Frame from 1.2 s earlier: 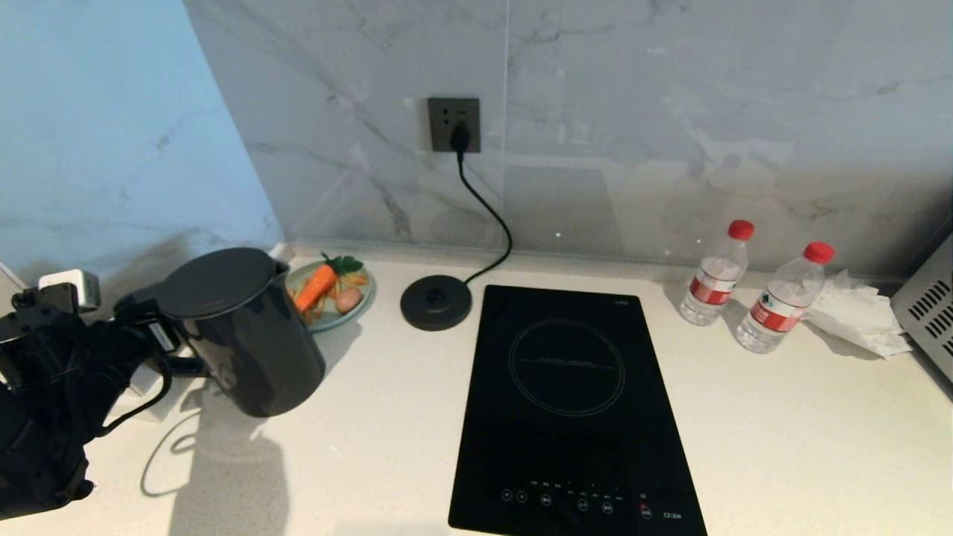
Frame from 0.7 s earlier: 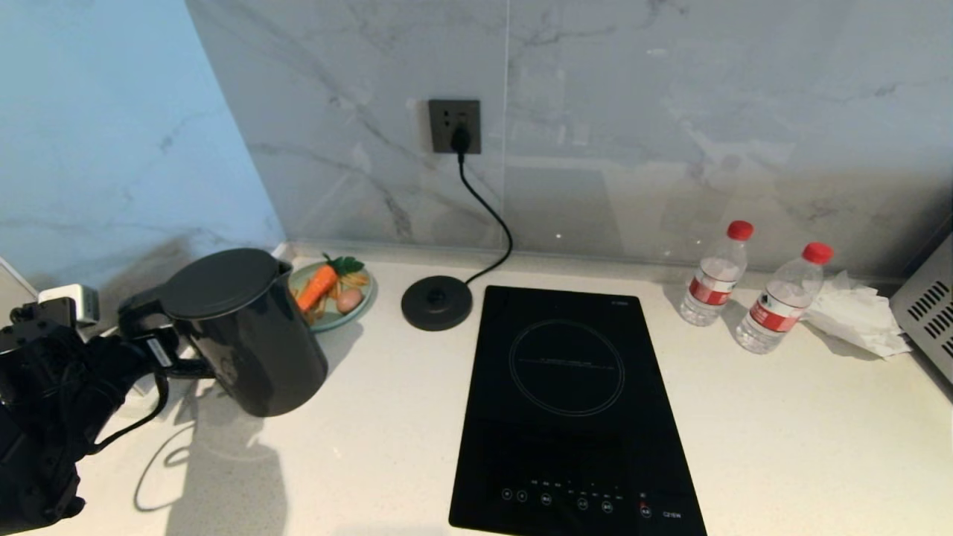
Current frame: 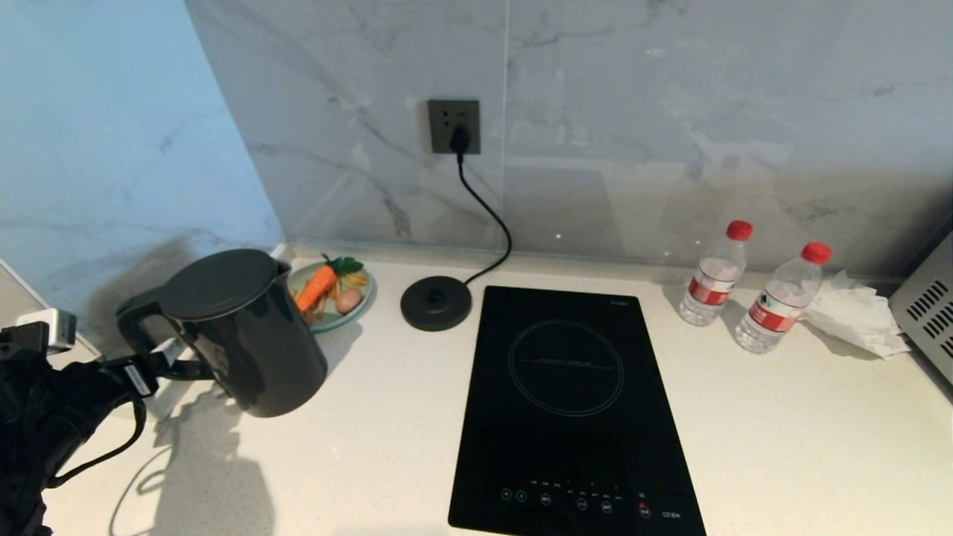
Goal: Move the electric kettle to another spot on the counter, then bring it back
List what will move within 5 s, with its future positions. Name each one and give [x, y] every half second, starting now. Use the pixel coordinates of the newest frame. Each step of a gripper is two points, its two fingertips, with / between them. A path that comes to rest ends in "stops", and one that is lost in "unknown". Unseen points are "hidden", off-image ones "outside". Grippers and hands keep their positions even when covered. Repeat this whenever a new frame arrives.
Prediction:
robot's left gripper: [101, 353]/[176, 333] [55, 380]/[134, 355] [38, 385]/[119, 359] [33, 372]/[86, 357] [59, 341]/[61, 341] [51, 243]/[53, 242] [79, 230]/[79, 228] [29, 239]/[24, 236] outside stops

